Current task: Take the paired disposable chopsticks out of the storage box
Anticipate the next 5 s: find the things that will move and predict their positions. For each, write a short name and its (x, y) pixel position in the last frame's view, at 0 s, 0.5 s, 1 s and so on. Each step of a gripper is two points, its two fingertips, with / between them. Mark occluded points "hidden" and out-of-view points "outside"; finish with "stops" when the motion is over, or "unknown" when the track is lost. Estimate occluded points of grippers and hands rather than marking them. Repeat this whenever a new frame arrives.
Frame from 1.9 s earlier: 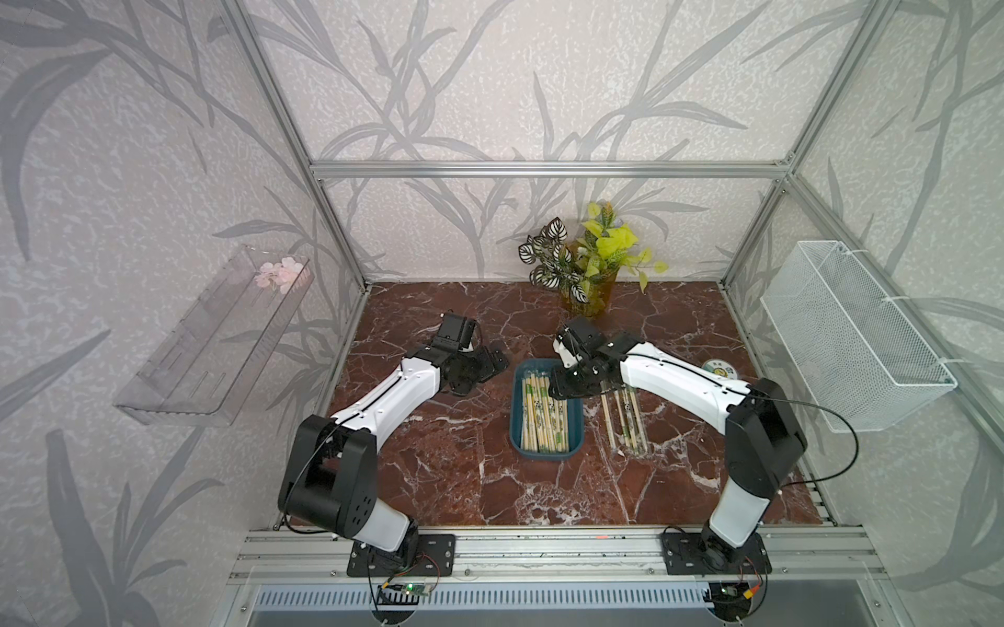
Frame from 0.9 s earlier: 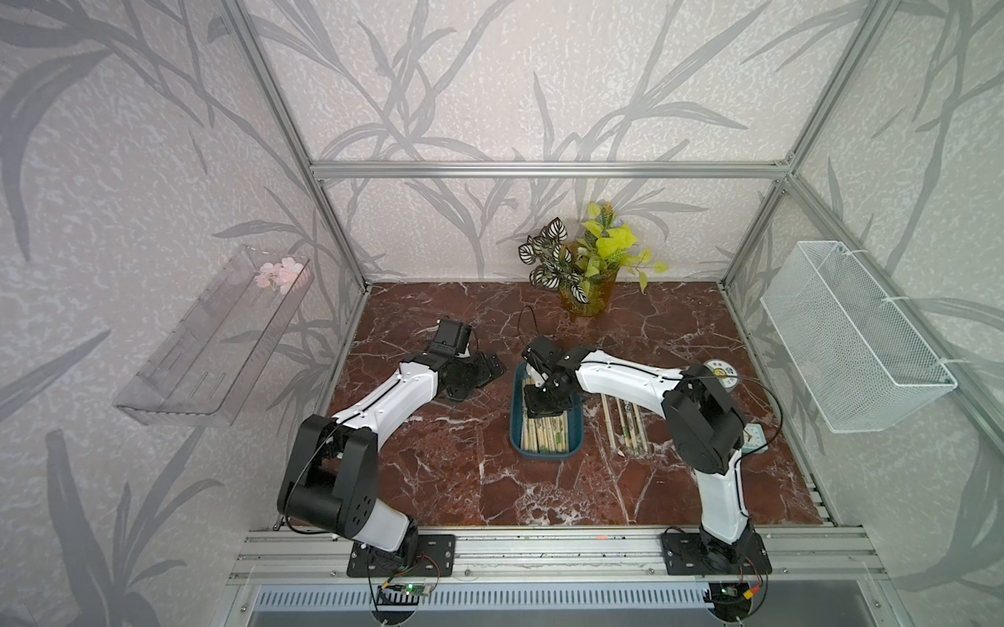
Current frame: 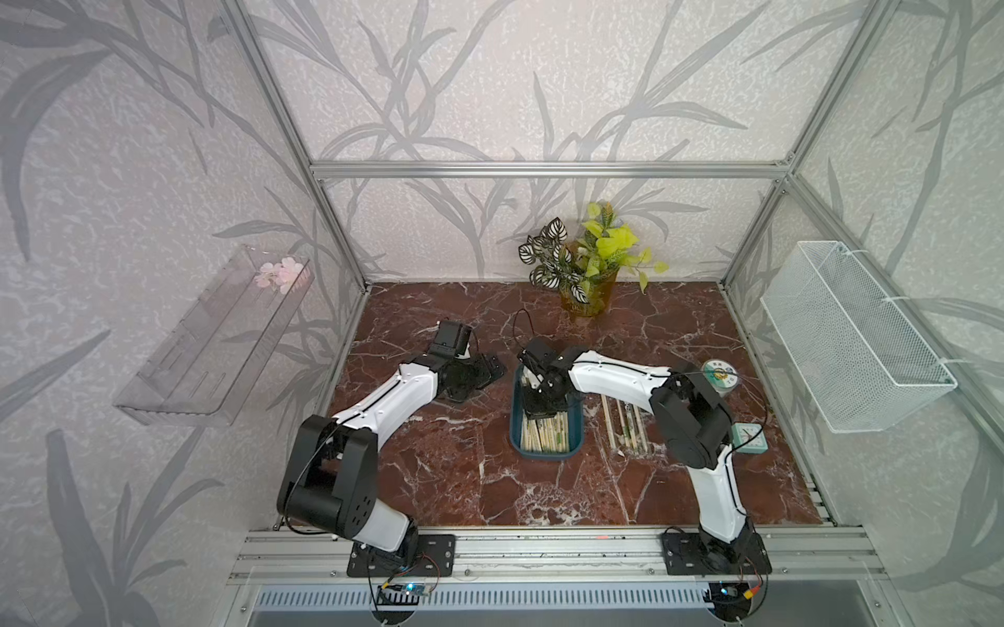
wrapped chopstick pair: (530, 412) (527, 401) (548, 384) (570, 375) (588, 383) (610, 393) (616, 408) (617, 416) stops
robot's right gripper: (528, 418)/(531, 418) (531, 409)/(533, 409) (549, 384)/(551, 384) (562, 380)/(564, 380) (591, 379)/(593, 380) (614, 398)/(616, 398) (615, 411)/(617, 411) (611, 413)/(619, 413) (579, 391)/(594, 391) (542, 405)/(558, 403) (552, 413)/(561, 411)

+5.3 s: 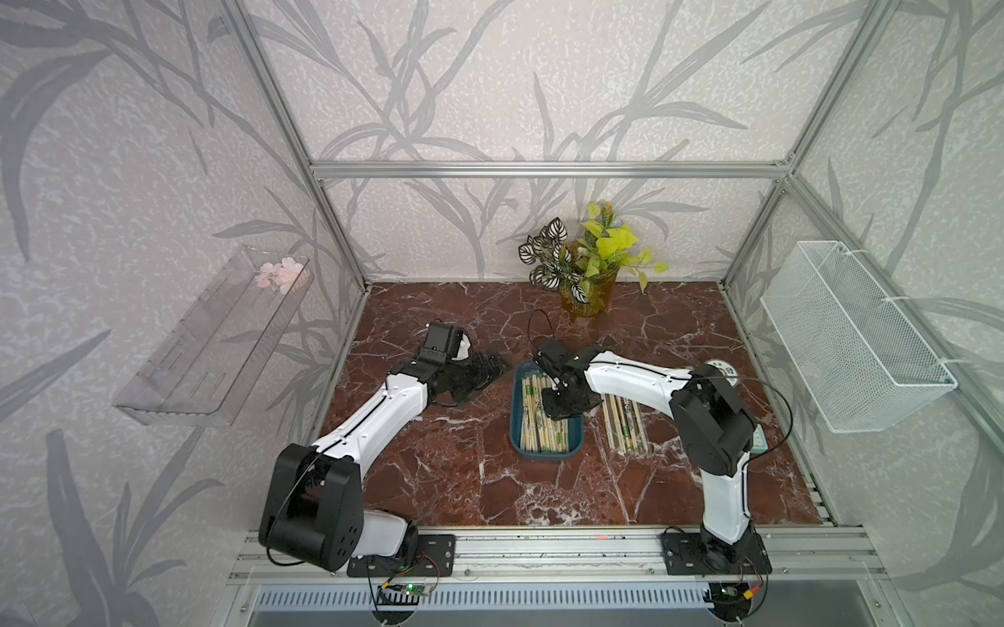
wrapped chopstick pair: (552, 414) (552, 414) (559, 398) (586, 389) (603, 394) (602, 409) stops
robot's left gripper: (482, 390)/(511, 367) (482, 390)/(510, 367) (483, 386)/(511, 364) (491, 379)/(520, 359) (520, 379)/(551, 360) (531, 380)/(562, 362) (533, 379)/(563, 360) (531, 379)/(561, 361) (510, 376)/(540, 356) (484, 376)/(511, 353) (481, 378)/(509, 354)
robot's right gripper: (553, 417)/(561, 416) (553, 417)/(555, 416) (557, 402)/(558, 402) (579, 378)/(581, 378) (603, 394)/(605, 394) (597, 412)/(598, 412) (595, 412)/(603, 413) (587, 385)/(598, 387) (544, 389)/(558, 388) (535, 412)/(544, 411) (531, 410)/(537, 410)

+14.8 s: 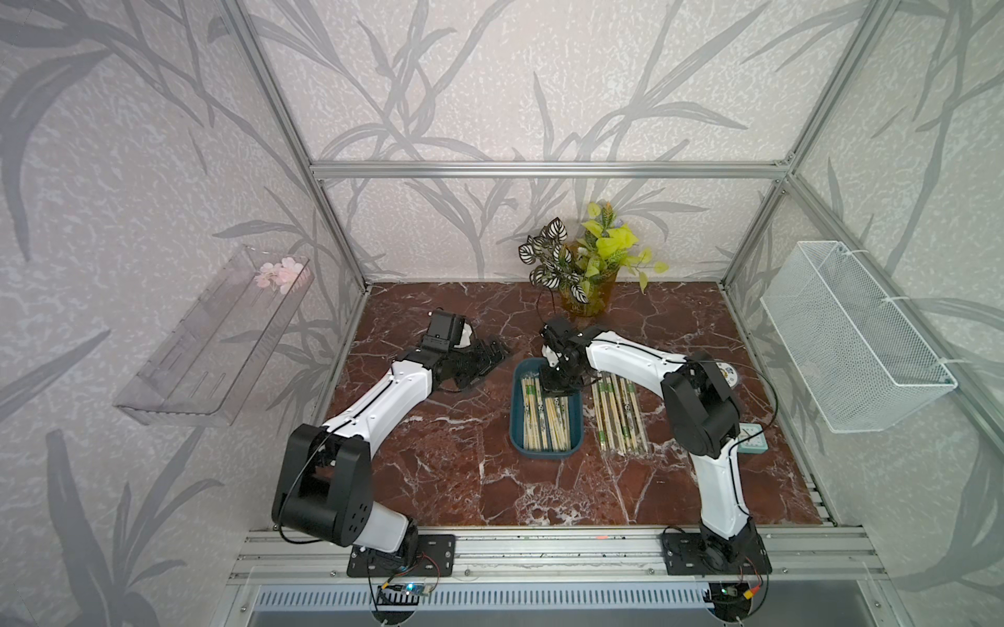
teal storage box: (546, 409) (546, 409) (546, 409) (546, 409) (546, 409) (546, 409) (535, 409) (522, 409) (512, 409) (507, 408) (502, 408)
wrapped chopstick pair: (551, 411) (551, 411) (549, 407) (552, 397) (570, 397) (590, 414) (592, 419) stops
wrapped chopstick pair: (557, 411) (557, 411) (557, 411) (557, 411) (557, 411) (557, 411) (546, 411) (532, 411) (522, 411) (516, 411) (510, 411)
robot's left gripper: (485, 376)/(512, 353) (485, 377)/(512, 353) (485, 377)/(512, 353) (485, 376)/(512, 352) (495, 371)/(523, 349) (509, 376)/(538, 357) (509, 376)/(538, 357) (504, 375)/(533, 355) (497, 372)/(525, 350) (472, 374)/(499, 350) (457, 377)/(483, 350)
robot's right gripper: (544, 395)/(550, 395) (545, 400)/(553, 399) (546, 400)/(548, 400) (544, 387)/(546, 387) (576, 372)/(578, 372) (590, 397)/(592, 397) (584, 403)/(593, 404) (579, 407)/(589, 407) (541, 404)/(551, 404) (514, 385)/(525, 384) (508, 408)/(518, 405)

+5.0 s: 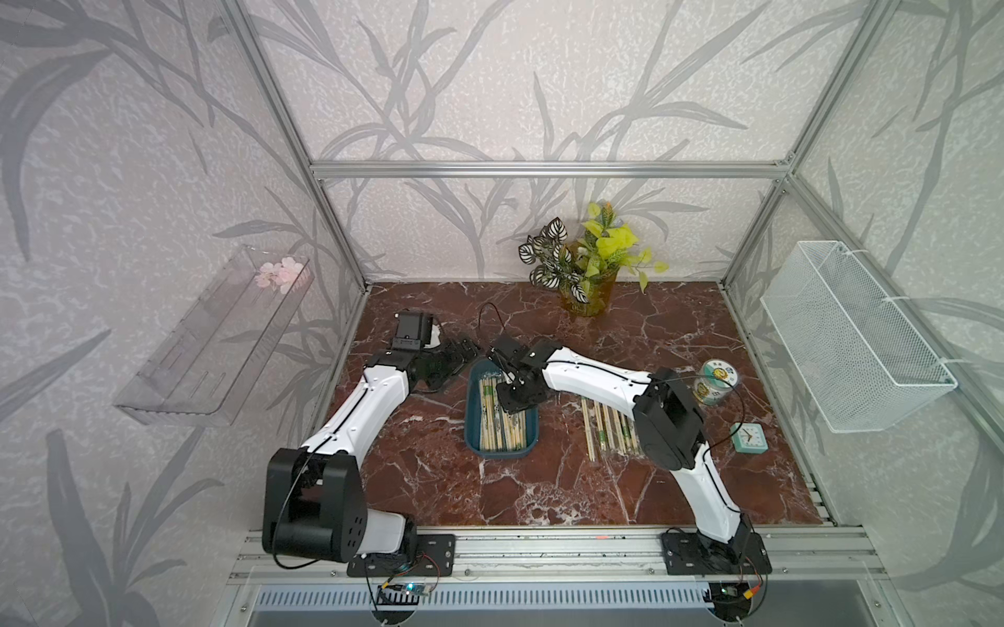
wrapped chopstick pair: (510, 411) (510, 411) (510, 411) (511, 411) (514, 392) (547, 380) (570, 408) (574, 418) stops
robot's left gripper: (457, 377)/(483, 350) (456, 380)/(481, 353) (456, 382)/(480, 355) (456, 381)/(481, 355) (458, 381)/(482, 354) (467, 377)/(491, 351) (492, 385)/(519, 362) (493, 383)/(520, 360) (488, 381)/(515, 358) (461, 378)/(487, 351) (459, 379)/(484, 351)
robot's right gripper: (508, 408)/(518, 405) (506, 405)/(514, 403) (509, 407)/(516, 405) (511, 407)/(514, 406) (512, 392)/(515, 392) (542, 372)/(545, 372) (567, 398)/(571, 398) (569, 406)/(577, 406) (556, 389)/(566, 388) (507, 388)/(518, 386) (513, 402)/(520, 400)

